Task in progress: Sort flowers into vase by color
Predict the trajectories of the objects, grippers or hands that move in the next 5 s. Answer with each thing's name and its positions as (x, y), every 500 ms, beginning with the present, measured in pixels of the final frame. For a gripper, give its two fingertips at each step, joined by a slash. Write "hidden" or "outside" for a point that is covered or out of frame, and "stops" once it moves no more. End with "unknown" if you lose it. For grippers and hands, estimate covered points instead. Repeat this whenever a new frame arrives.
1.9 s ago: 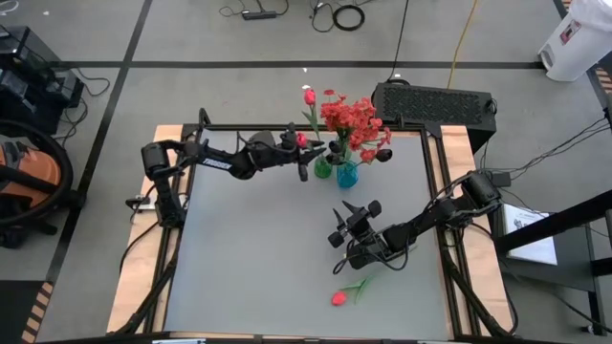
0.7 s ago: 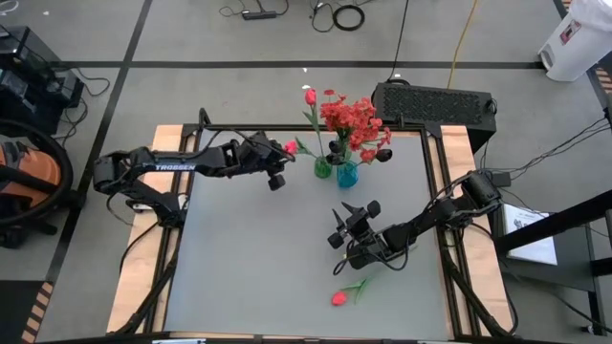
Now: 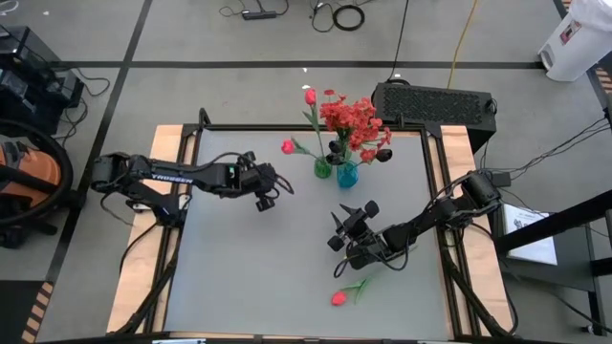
robot's left gripper: (268, 174)/(270, 180) (274, 193)/(276, 198) (283, 207)/(284, 213) (284, 219)/(285, 225) stops
robot's right gripper: (332, 211)/(339, 204) (333, 215)/(340, 207) (339, 245)/(341, 234) (353, 269)/(350, 258) (363, 284)/(359, 274) (365, 288)/(362, 278) (359, 279)/(356, 269) (374, 280)/(370, 269) (375, 283)/(370, 273) (372, 283)/(368, 275) (370, 279)/(370, 279)

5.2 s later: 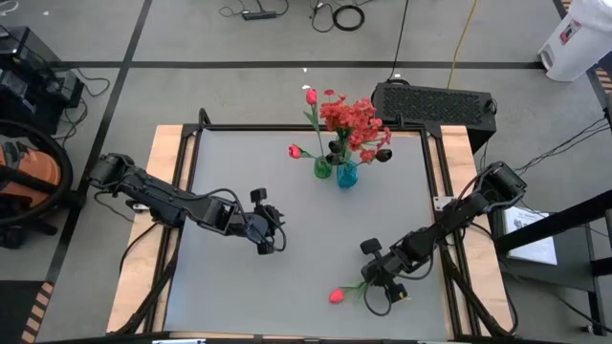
pink tulip: (355, 288) (338, 274) (340, 249) (361, 226) (361, 215) (347, 213) (332, 211) (319, 212) (308, 215) (303, 213) (304, 208)
robot's left gripper: (284, 216)/(285, 222) (284, 205)/(286, 211) (264, 186)/(267, 191) (231, 177)/(235, 181) (224, 177)/(229, 180) (228, 183)/(232, 187) (230, 187)/(235, 191) (237, 194)/(242, 198) (262, 201)/(265, 207) (280, 207)/(281, 214) (289, 209)/(289, 216)
robot's right gripper: (370, 278)/(369, 278) (348, 269)/(348, 269) (354, 239)/(354, 238) (379, 217)/(379, 217) (377, 225)/(377, 225) (356, 223)/(356, 223) (337, 213)/(337, 213) (320, 212)/(320, 212) (310, 216)/(310, 216) (309, 211)/(309, 211) (309, 207)/(309, 207)

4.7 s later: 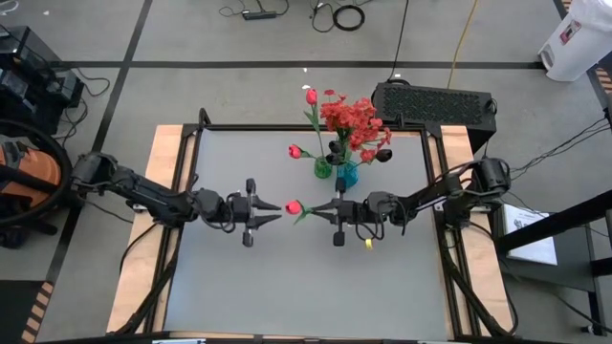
robot's left gripper: (282, 209)/(281, 216) (296, 210)/(296, 217) (309, 210)/(309, 217) (311, 208)/(311, 215) (311, 209)/(311, 216) (311, 209)/(311, 216) (311, 209)/(311, 216) (314, 217)/(313, 224) (314, 214)/(313, 221) (314, 212)/(314, 217) (314, 215)/(314, 215)

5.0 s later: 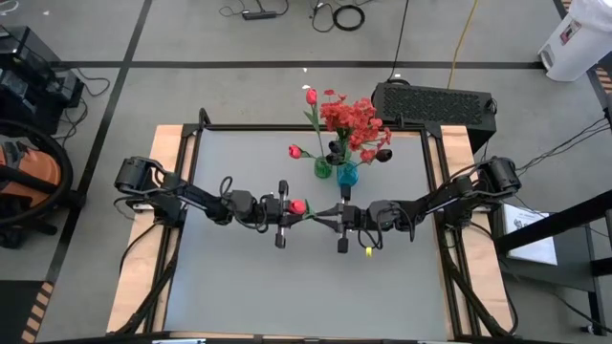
pink tulip: (307, 211) (302, 203) (296, 195) (277, 183) (265, 166) (253, 149) (256, 138) (268, 130) (284, 127) (294, 125) (302, 126)
robot's left gripper: (314, 215)/(314, 215) (314, 211)/(314, 211) (299, 197)/(299, 197) (279, 185)/(279, 185) (260, 165)/(260, 165) (258, 149)/(258, 149) (259, 139)/(259, 139) (273, 130)/(273, 130) (286, 127)/(286, 127) (298, 123)/(298, 123) (305, 129)/(305, 129)
robot's right gripper: (313, 218)/(313, 215) (314, 223)/(314, 213) (315, 227)/(315, 217) (318, 234)/(319, 225) (327, 227)/(331, 218) (333, 225)/(337, 219) (330, 229)/(334, 224) (334, 219)/(338, 215) stops

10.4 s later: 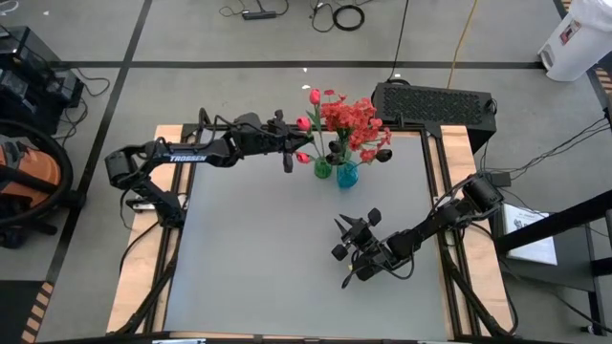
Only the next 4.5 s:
pink tulip: (311, 137) (309, 135) (306, 138) (303, 142) (302, 146) (302, 150) (301, 154) stops
robot's left gripper: (312, 137)/(312, 139) (310, 131)/(312, 138) (301, 131)/(305, 141) (283, 129)/(288, 139) (272, 143)/(276, 153) (255, 146)/(259, 156) (230, 153)/(234, 164) (217, 155)/(222, 165) (213, 154)/(217, 164) (222, 162)/(225, 173)
robot's right gripper: (335, 218)/(339, 215) (335, 218)/(339, 215) (335, 218)/(339, 215) (335, 219)/(339, 215) (335, 219)/(339, 216) (337, 219)/(341, 215) (363, 210)/(366, 205) (391, 198)/(395, 193) (399, 193)/(402, 188) (395, 214)/(397, 209)

